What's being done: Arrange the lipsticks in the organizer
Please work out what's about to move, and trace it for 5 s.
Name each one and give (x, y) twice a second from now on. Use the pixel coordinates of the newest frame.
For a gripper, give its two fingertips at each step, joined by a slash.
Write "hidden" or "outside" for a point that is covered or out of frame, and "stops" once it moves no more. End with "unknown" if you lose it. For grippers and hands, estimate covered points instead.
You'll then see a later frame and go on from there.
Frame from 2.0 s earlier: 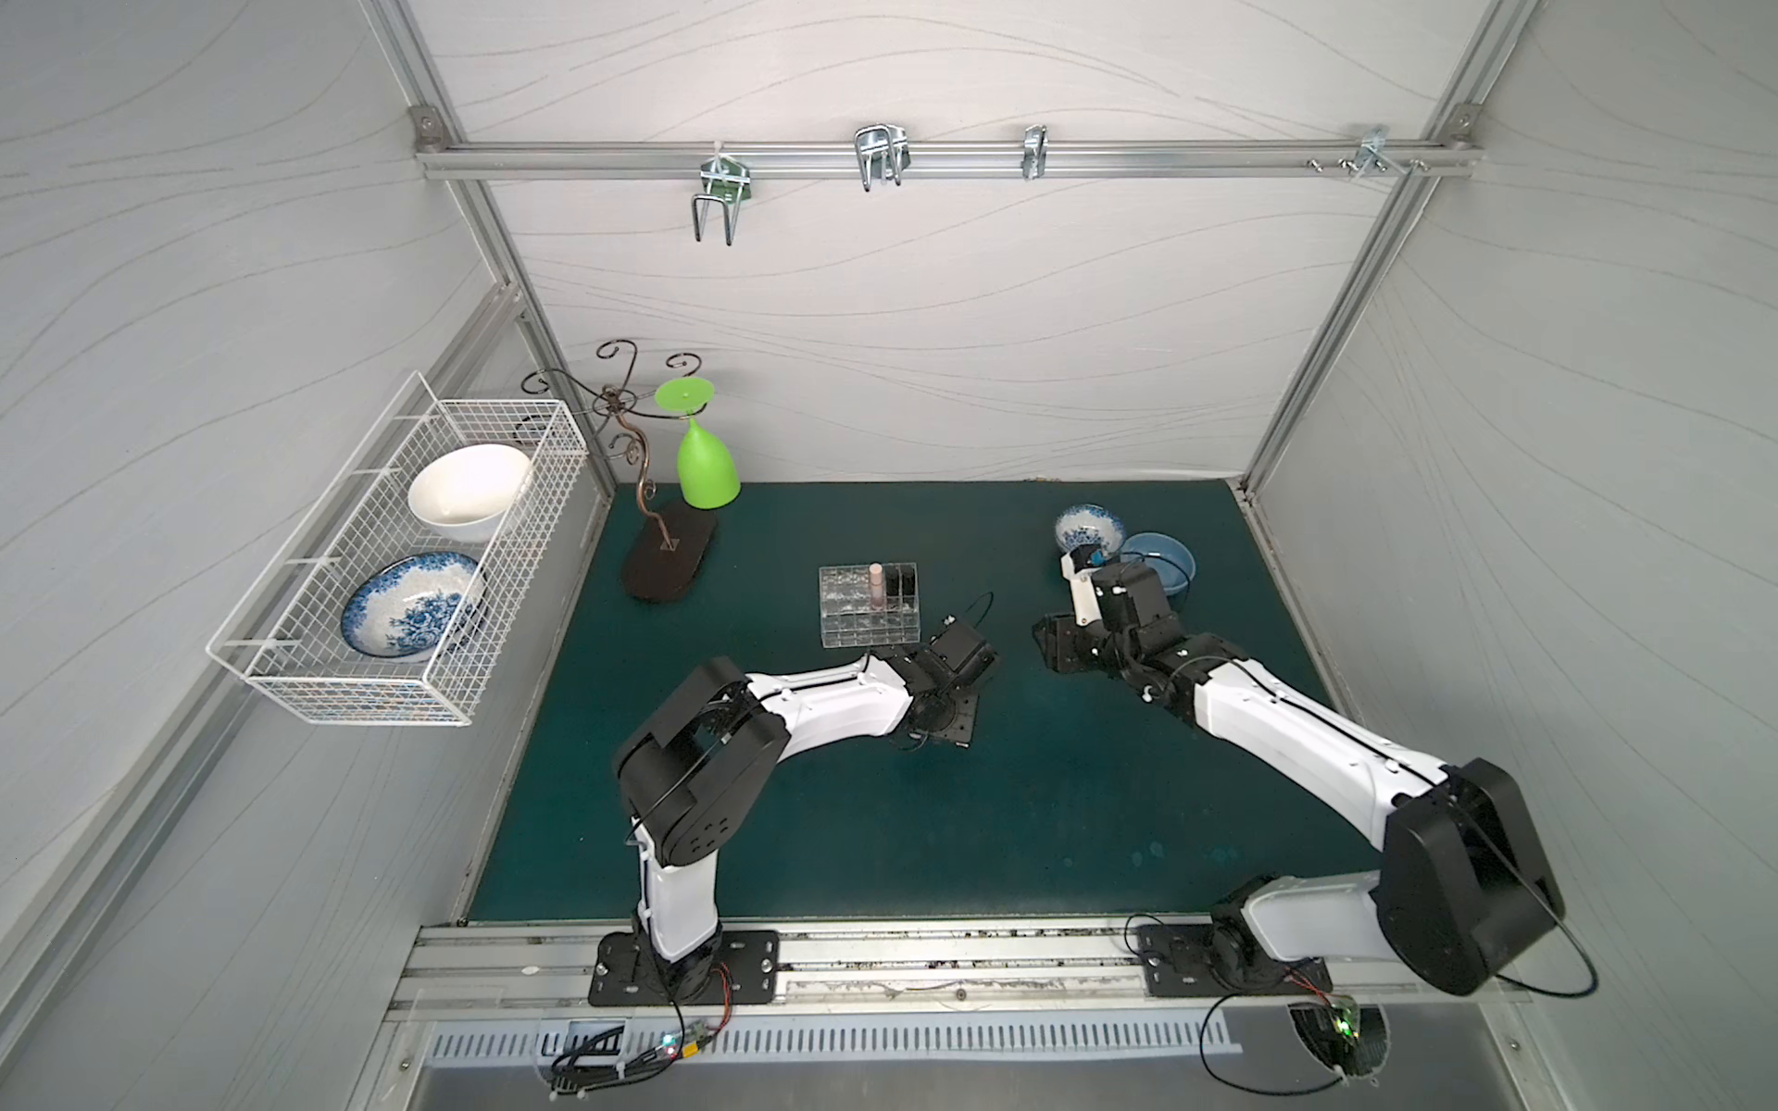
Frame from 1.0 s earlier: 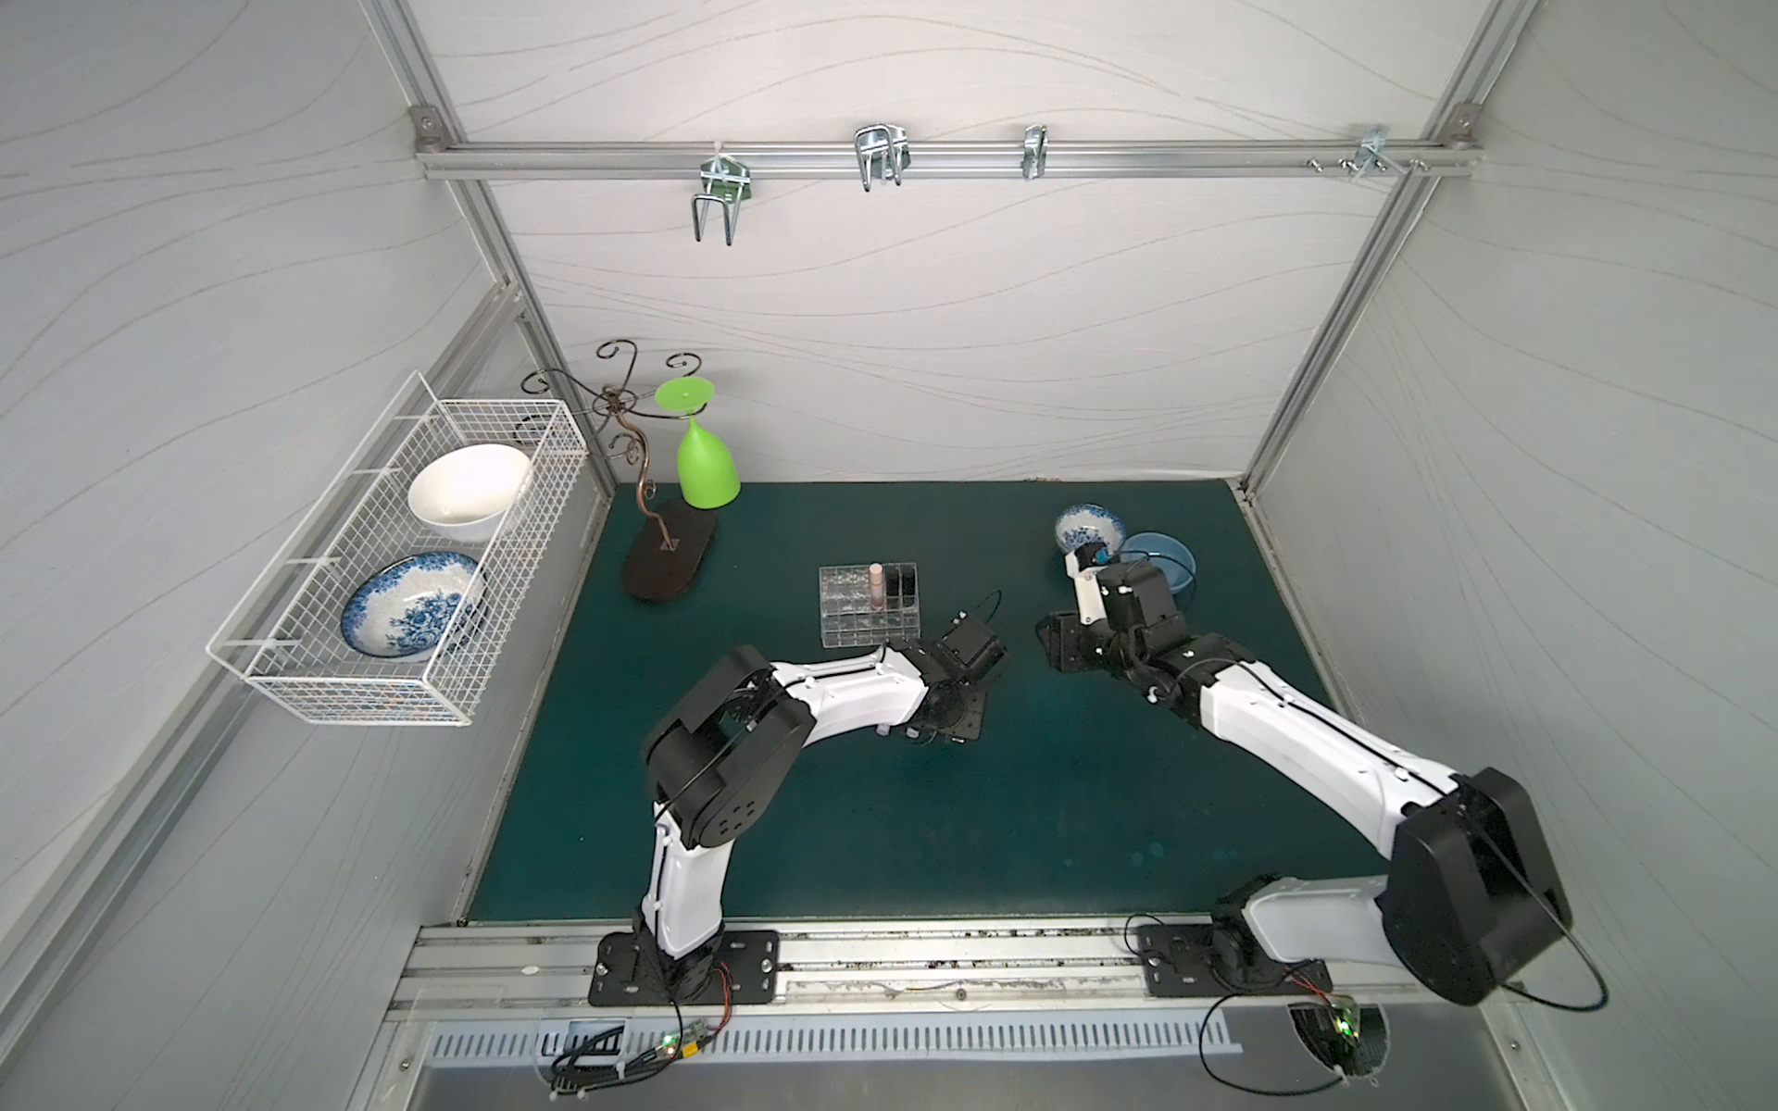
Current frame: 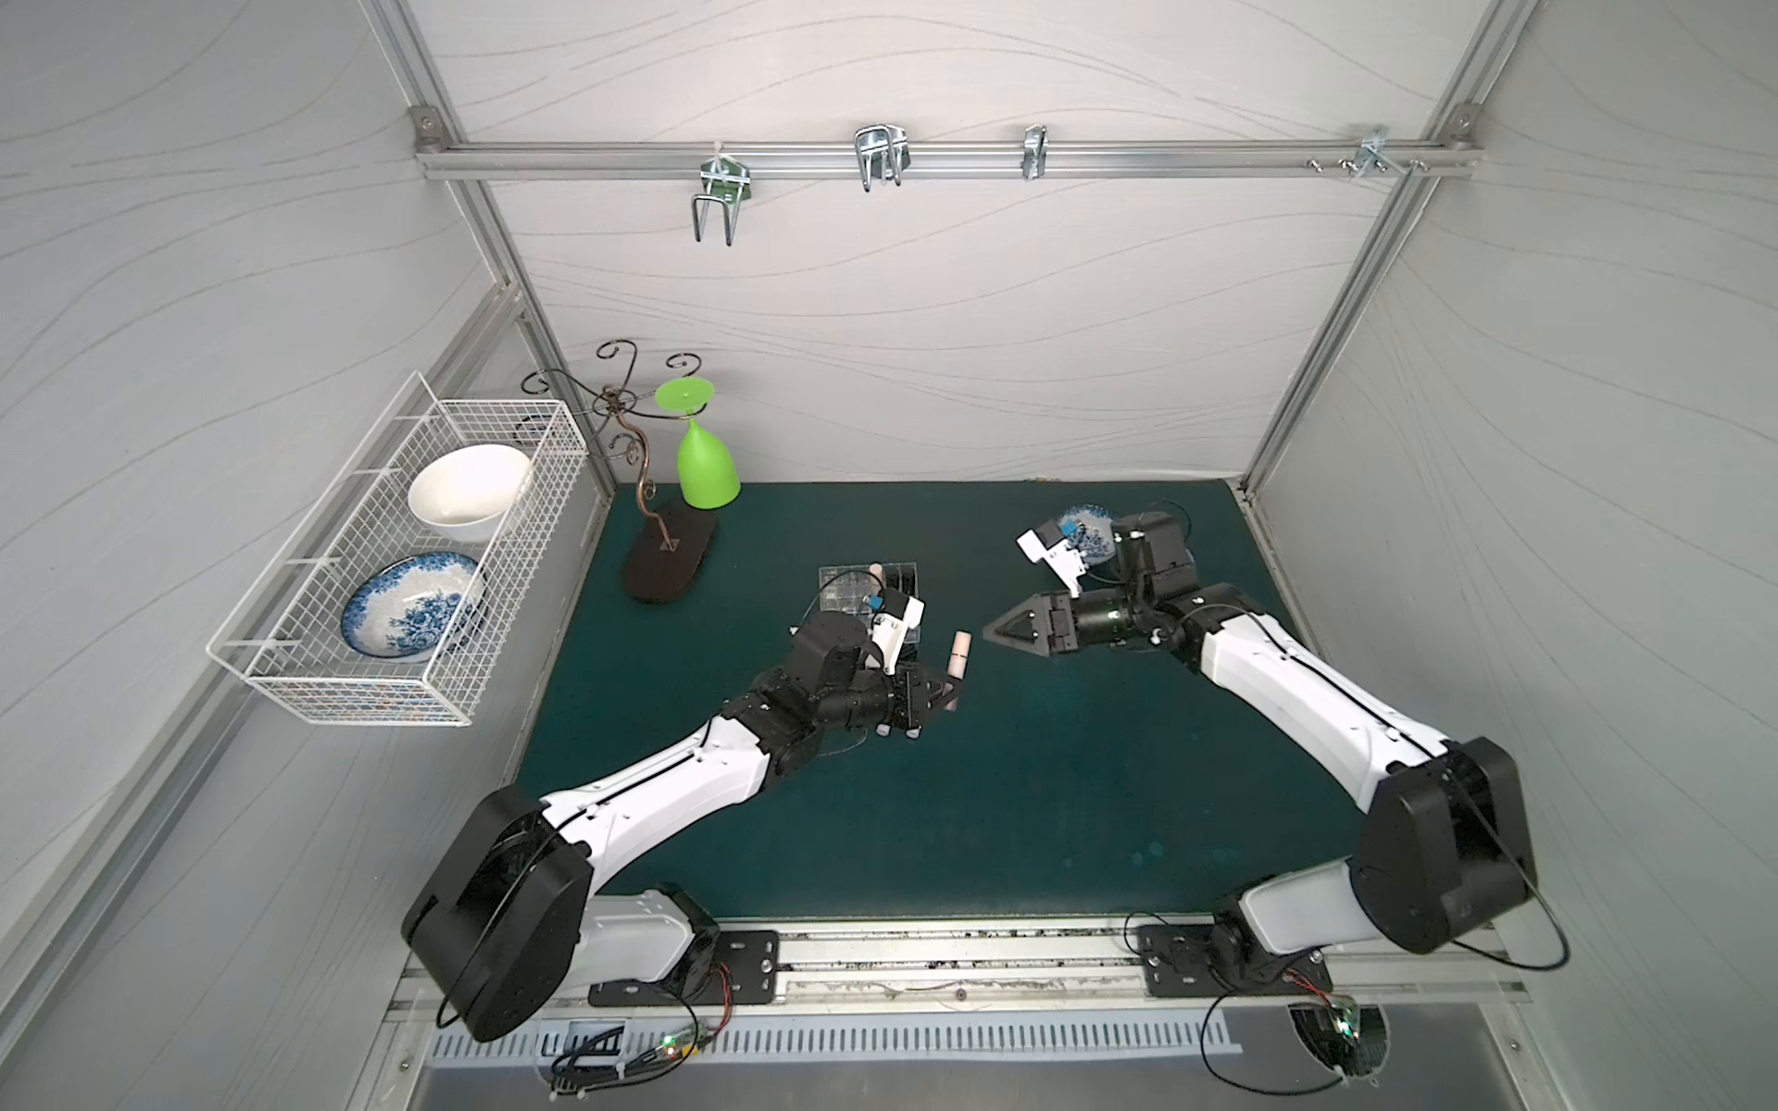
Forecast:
peach pink lipstick: (956, 664) (967, 672) (967, 672) (947, 658) (895, 597) (866, 585) (861, 589) hidden hidden hidden (861, 583)
left gripper: (944, 680)/(959, 689) (956, 686)/(970, 694) (956, 686)/(970, 694) (892, 680)/(911, 703) (789, 661)/(808, 686) (758, 664)/(780, 690) (763, 663)/(785, 691) (767, 661)/(789, 689) (771, 661)/(790, 689) (783, 661)/(802, 688) (823, 661)/(837, 686)
right gripper: (986, 639)/(983, 628) (970, 647)/(967, 636) (970, 647)/(970, 639) (956, 630)/(956, 619) (892, 580)/(886, 569) (865, 575)/(854, 565) (861, 584)/(847, 576) (861, 586)/(847, 578) (862, 587)/(847, 578) (879, 592)/(857, 579) (938, 610)/(921, 586)

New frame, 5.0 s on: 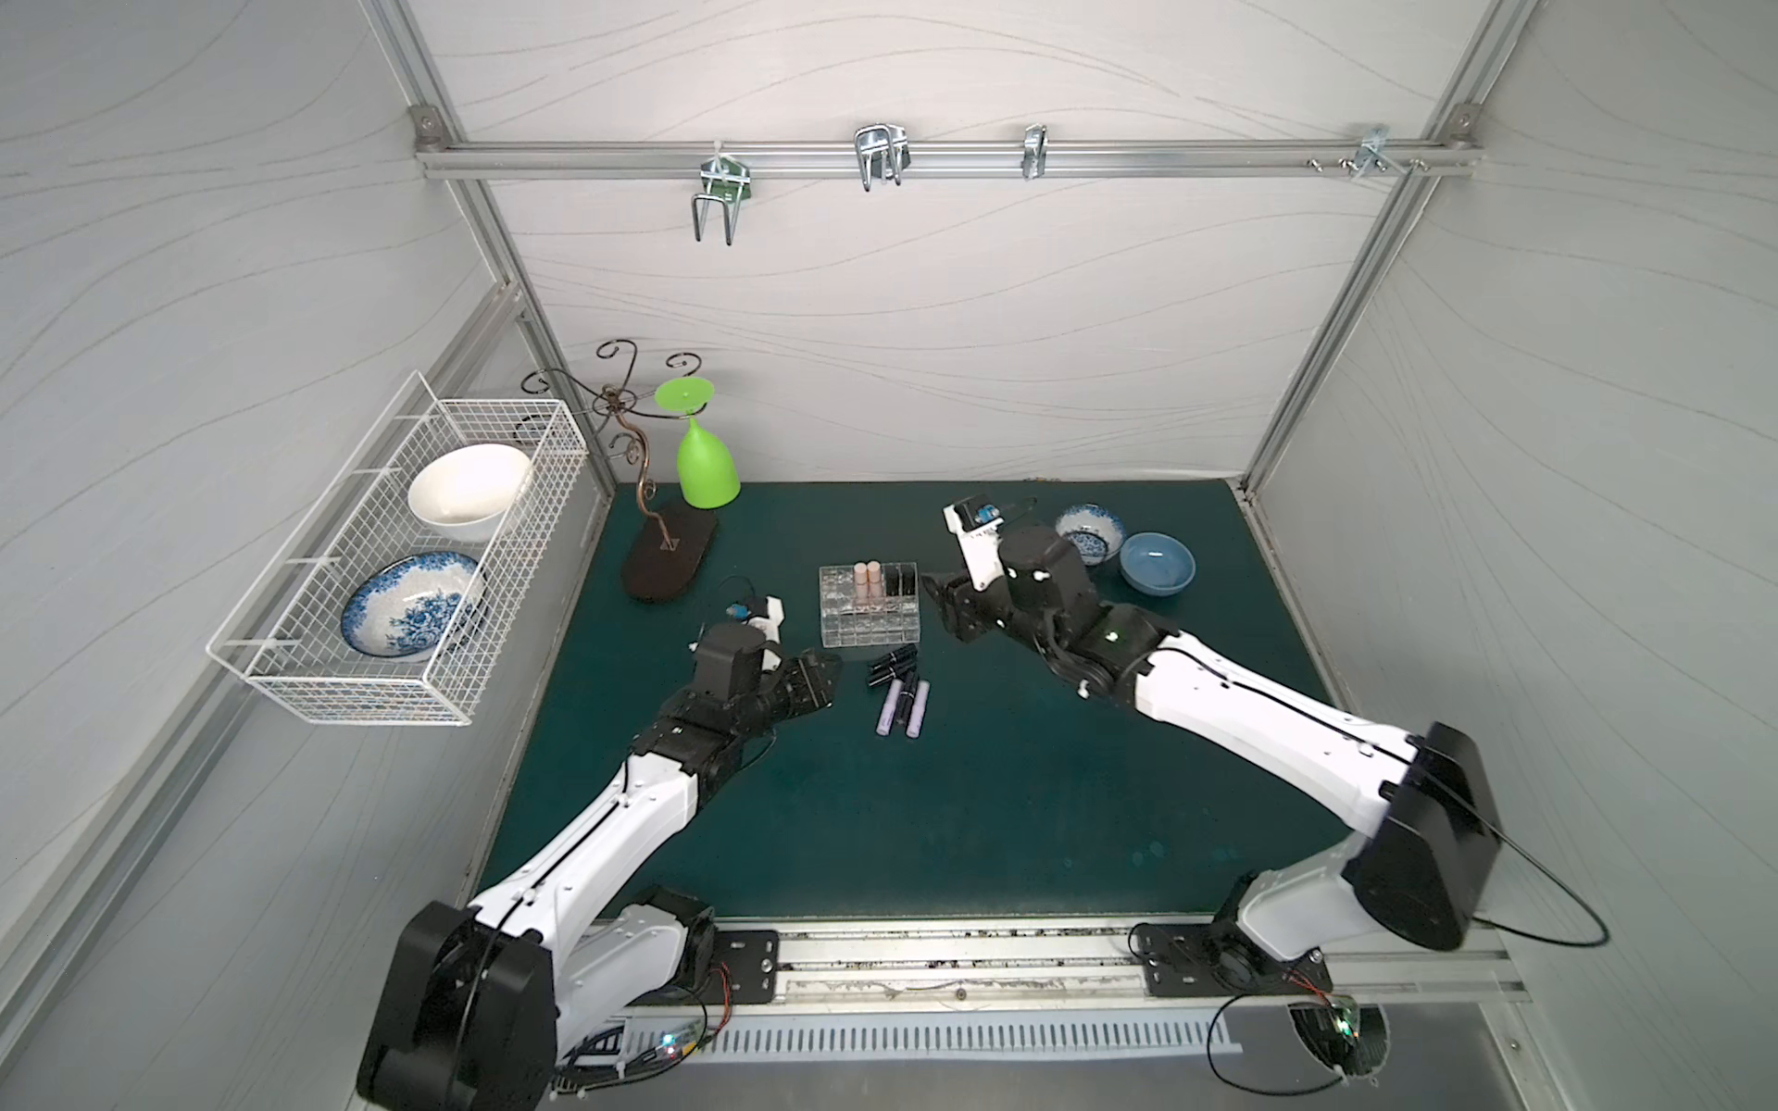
lilac lipstick: (889, 705) (889, 705) (889, 705) (889, 705) hidden hidden hidden hidden (907, 675) (928, 685) (933, 687)
left gripper: (825, 661)/(839, 686) (865, 678)/(875, 706) (872, 696)/(890, 711) (876, 708)/(898, 715) (878, 711)/(900, 717) (878, 711)/(900, 717) (880, 711)/(896, 715) (882, 703)/(897, 707) (895, 695)/(910, 702) (914, 702)/(928, 711) (918, 708)/(932, 717)
right gripper: (942, 611)/(925, 586) (999, 685)/(985, 658) (1007, 682)/(993, 654) (1011, 680)/(997, 653) (1011, 680)/(997, 653) (1011, 680)/(997, 653) (1011, 680)/(997, 653) (1010, 682)/(996, 654) (993, 670)/(982, 647) (962, 657)/(957, 642) (944, 673)/(941, 662)

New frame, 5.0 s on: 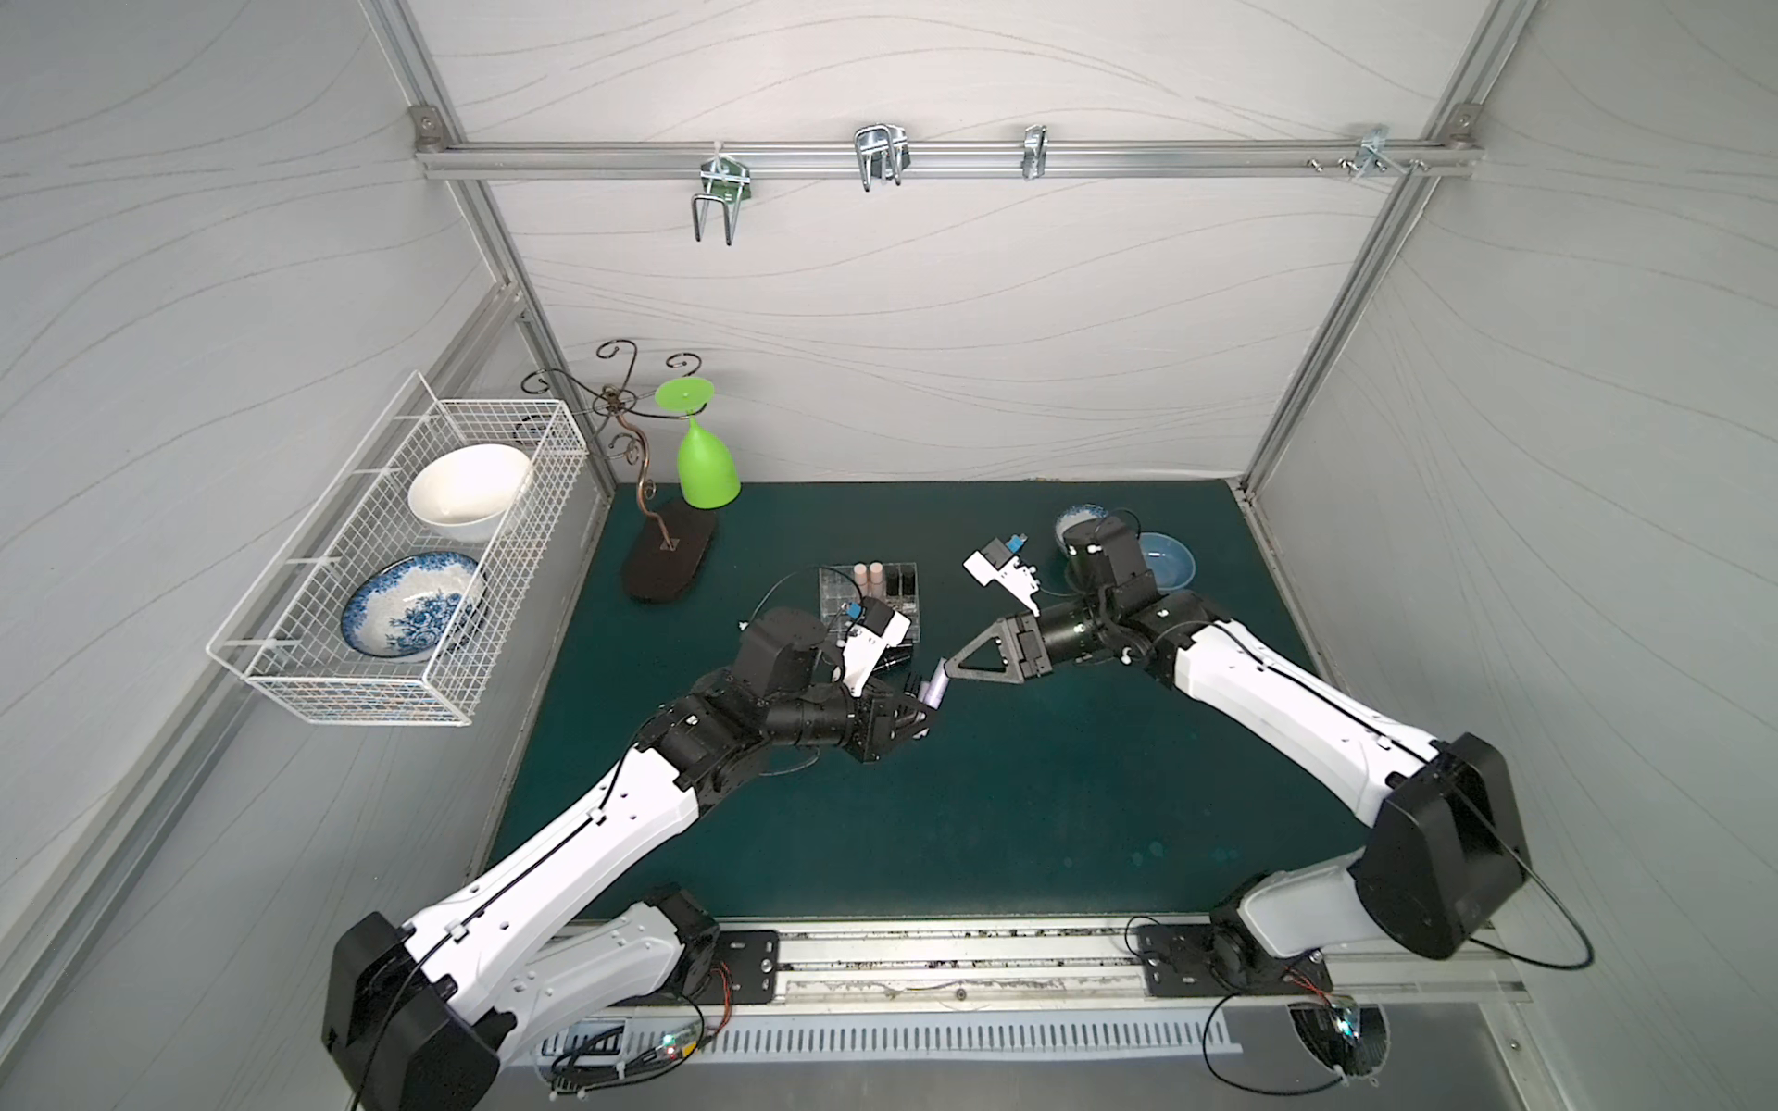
lilac lipstick: (933, 689) (927, 661) (921, 633) (924, 605) hidden hidden hidden (911, 603) stops
left gripper: (920, 708)/(933, 717) (891, 702)/(906, 716) (862, 695)/(878, 714) (842, 689)/(859, 711) (842, 689)/(858, 711) (842, 689)/(858, 711) (842, 689)/(858, 711) (871, 705)/(890, 723) (919, 725)/(943, 733) stops
right gripper: (944, 675)/(942, 664) (936, 646)/(931, 635) (928, 617)/(920, 606) (927, 593)/(916, 582) (922, 592)/(911, 580) (917, 594)/(906, 583) (920, 597)/(900, 583) (971, 645)/(955, 621) (1026, 680)/(1012, 652) (1048, 669)/(1035, 641) (1053, 667)/(1037, 639)

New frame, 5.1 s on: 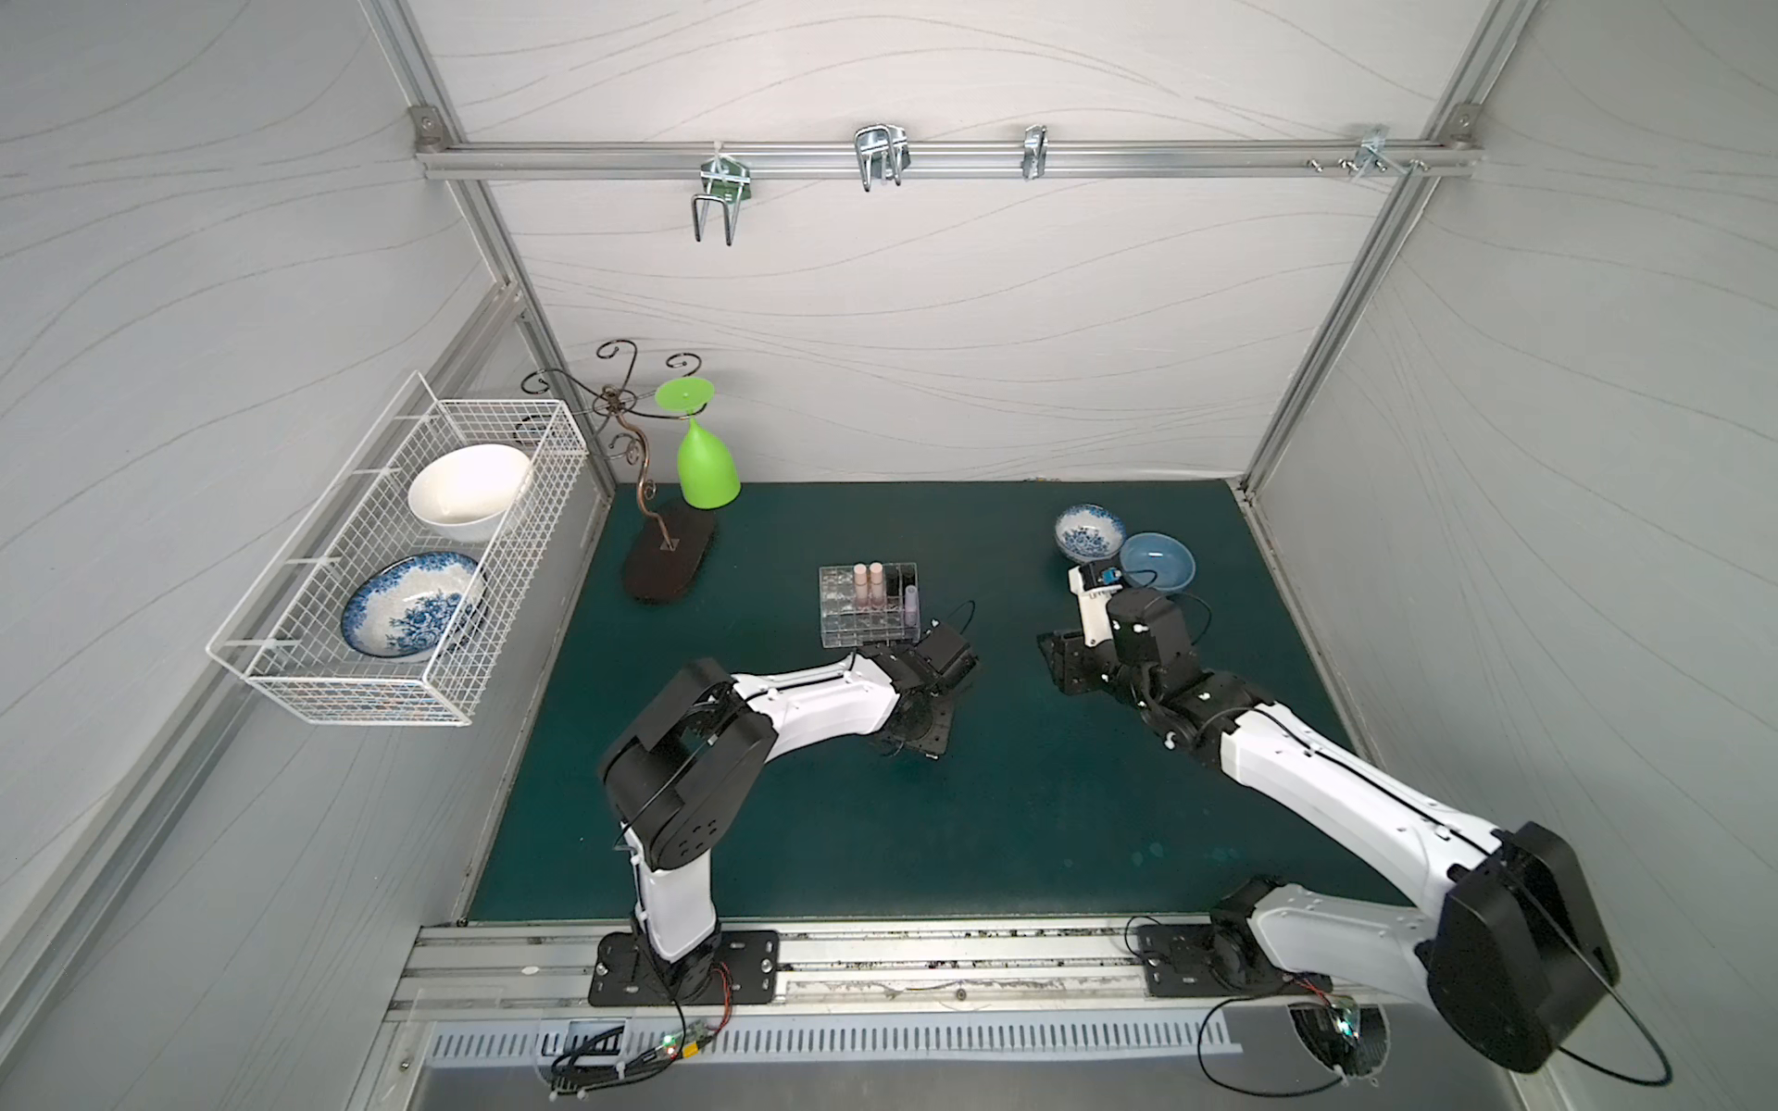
lilac lipstick: hidden hidden hidden (962, 693) (981, 714) (981, 706) (958, 676) (928, 636) hidden hidden hidden
left gripper: (908, 722)/(931, 728) (910, 718)/(926, 721) (920, 712)/(936, 716) (946, 709)/(959, 718) (967, 725)/(978, 736) (959, 720)/(970, 739) (907, 709)/(921, 735) (842, 693)/(858, 718) stops
right gripper: (1053, 667)/(1036, 639) (1054, 667)/(1037, 639) (1052, 665)/(1040, 639) (1028, 658)/(1023, 639) (989, 697)/(986, 680) (988, 684)/(986, 673) (966, 656)/(964, 645) (922, 612)/(914, 601) (895, 597)/(882, 586) stops

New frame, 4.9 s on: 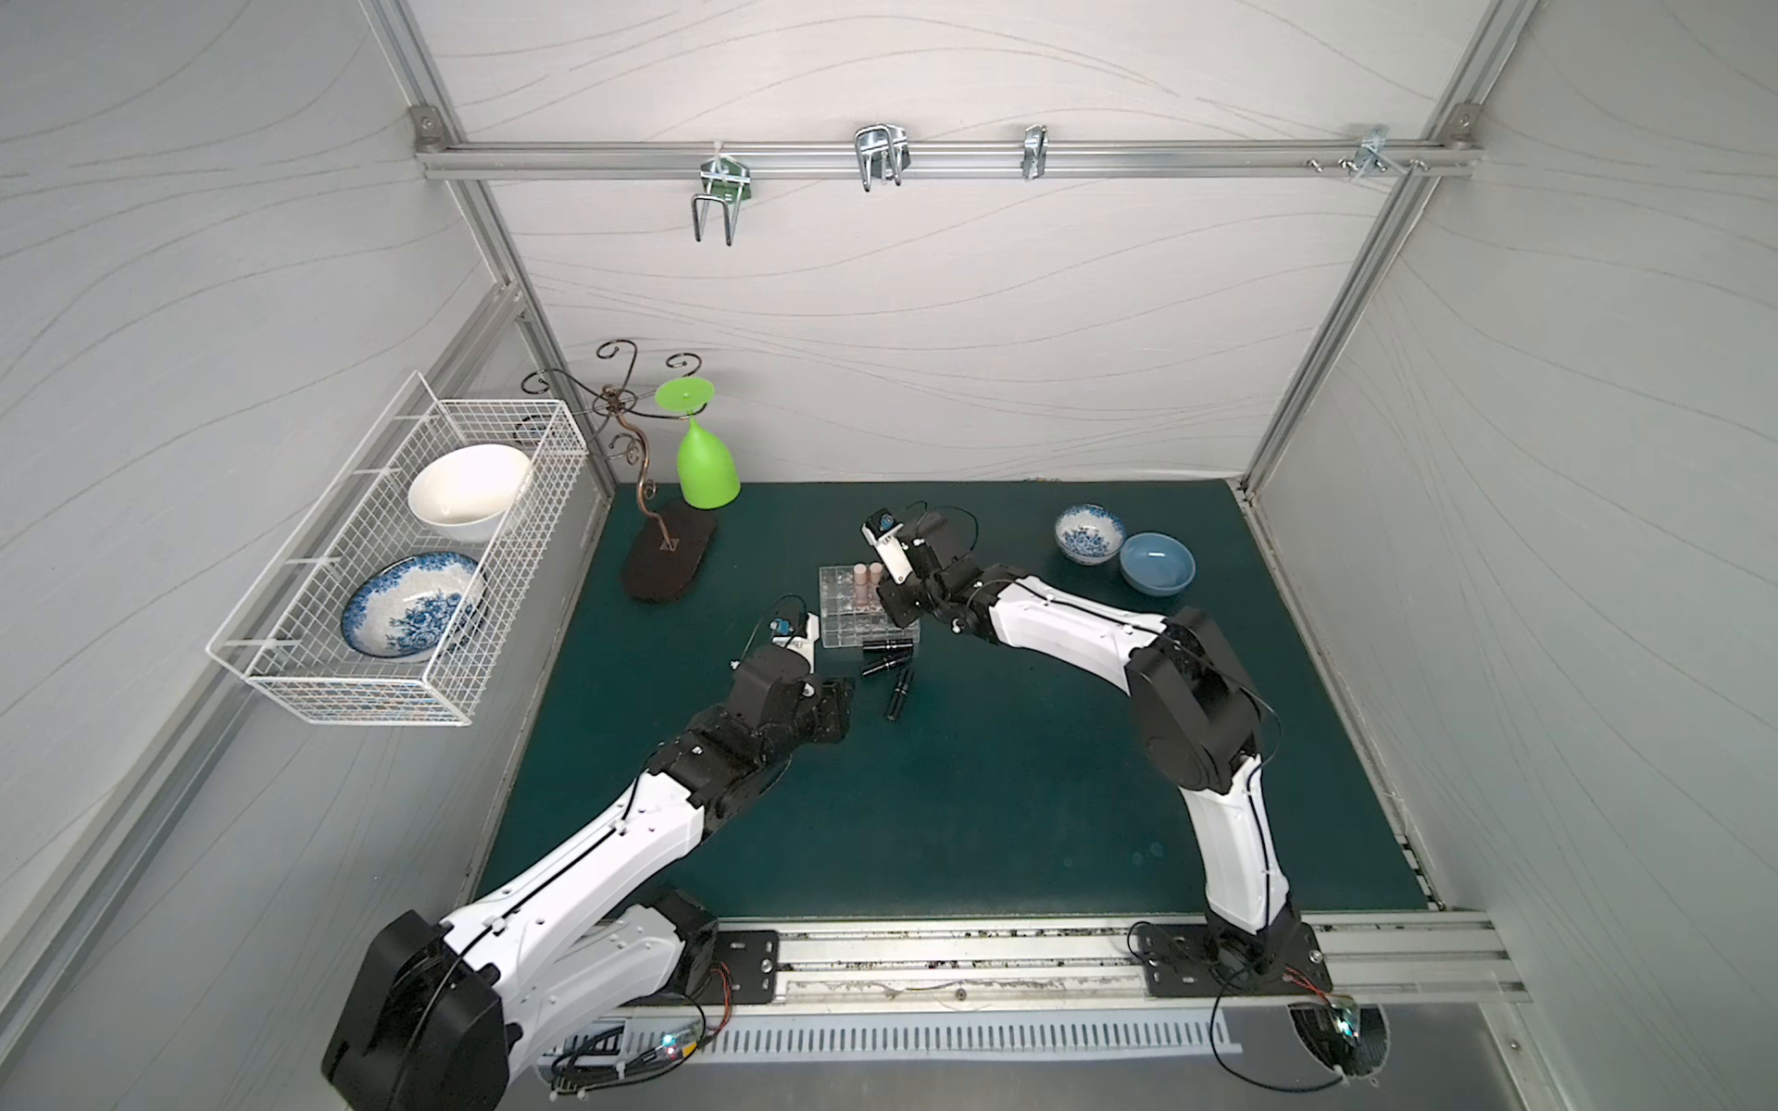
black lipstick: (897, 694) (897, 694) (897, 694) (901, 691) (909, 684) (918, 676) (928, 670) (926, 678) (922, 679) (913, 670) (892, 641)
left gripper: (836, 683)/(853, 708) (844, 687)/(861, 712) (869, 685)/(887, 702) (889, 692)/(910, 700) (897, 692)/(914, 698) (904, 692)/(919, 697) (915, 689)/(928, 697) (915, 691)/(928, 699) (911, 689)/(929, 704) (895, 685)/(916, 709) (850, 681)/(866, 709)
right gripper: (900, 600)/(881, 586) (908, 610)/(889, 590) (960, 650)/(942, 625) (1006, 683)/(990, 655) (1015, 689)/(998, 662) (1023, 696)/(1007, 668) (972, 670)/(962, 652) (936, 657)/(932, 645) (929, 654)/(927, 643) (920, 647)/(916, 636) (892, 625)/(884, 615)

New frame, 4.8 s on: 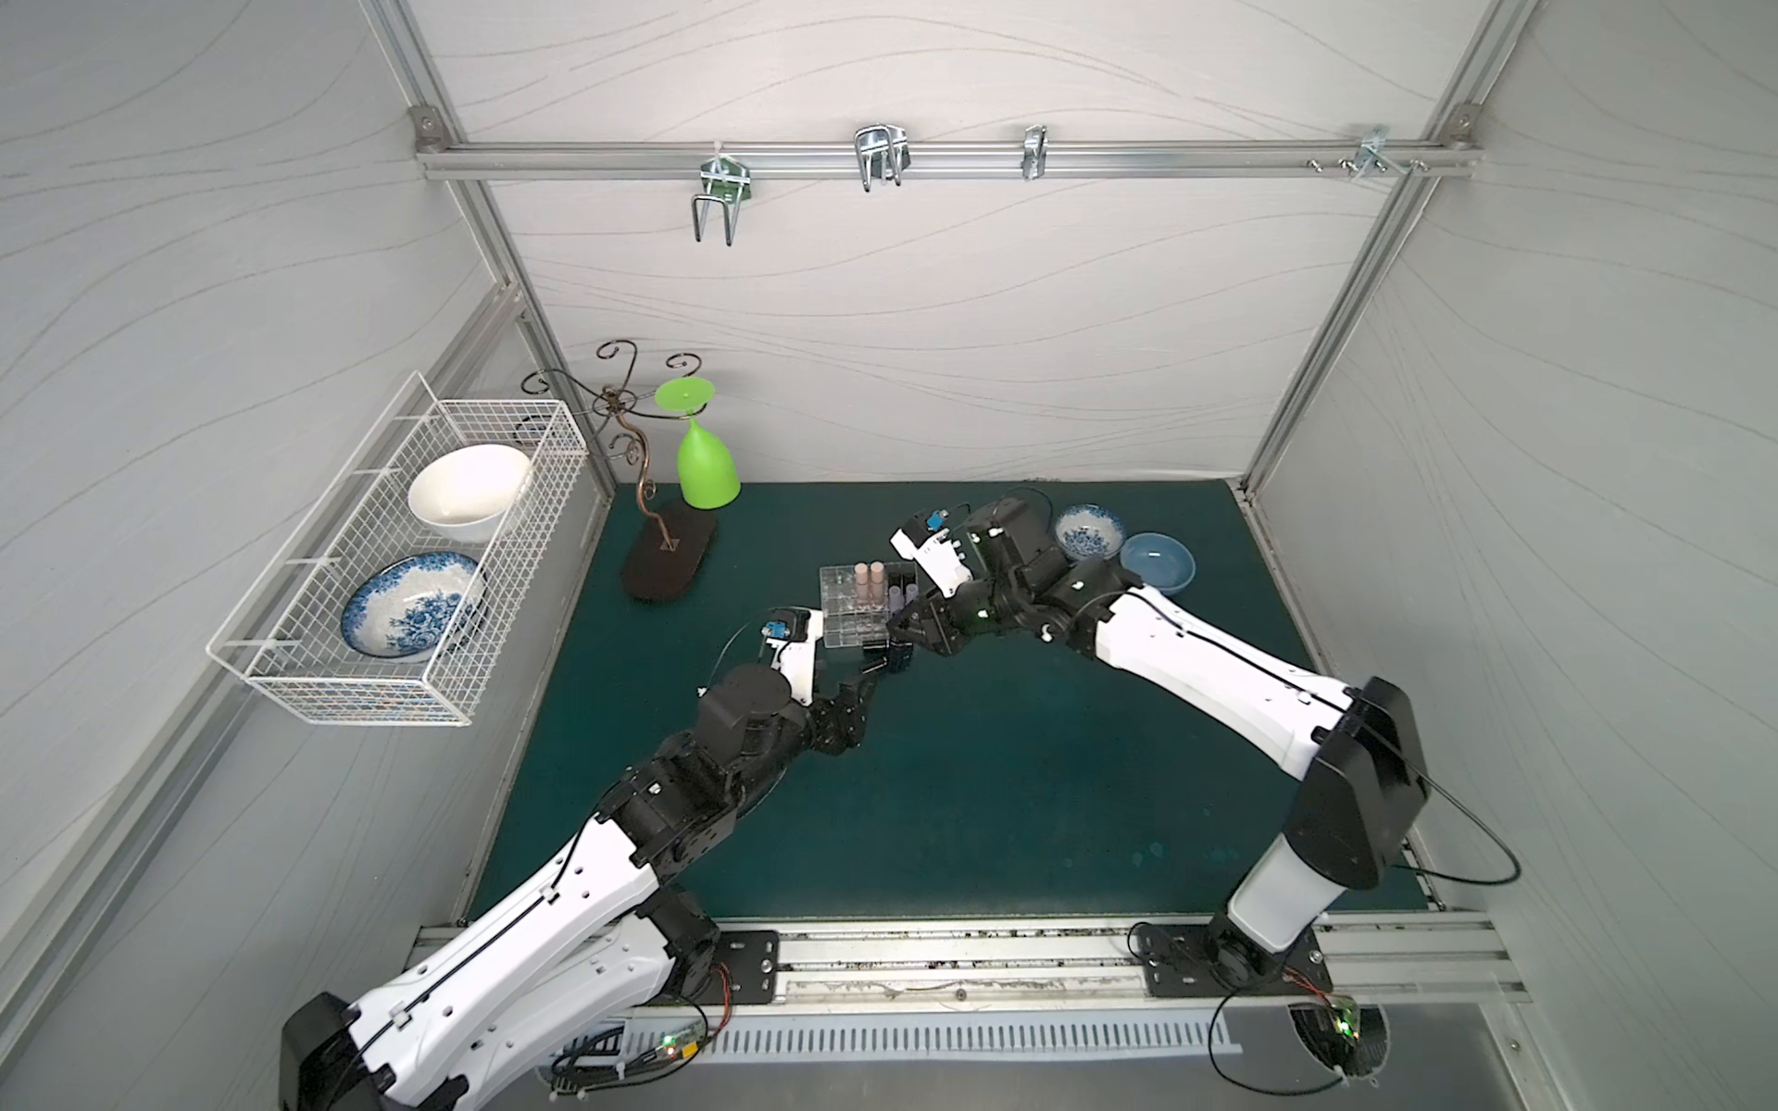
black lipstick: (895, 647) (887, 632) (879, 617) (881, 612) (883, 611) hidden hidden (881, 605) hidden hidden hidden
left gripper: (856, 683)/(872, 711) (841, 678)/(857, 706) (825, 673)/(842, 701) (824, 672)/(840, 700) (825, 672)/(842, 700) (826, 673)/(843, 700) (837, 674)/(853, 699) (867, 665)/(878, 693) (888, 652)/(887, 680) (897, 657)/(889, 681) (898, 663)/(889, 682)
right gripper: (895, 630)/(889, 619) (887, 618)/(878, 608) (879, 605)/(866, 597) (881, 601)/(868, 593) (884, 600)/(873, 592) (887, 604)/(875, 594) (904, 615)/(885, 598) (961, 664)/(945, 636) (985, 677)/(968, 649) stops

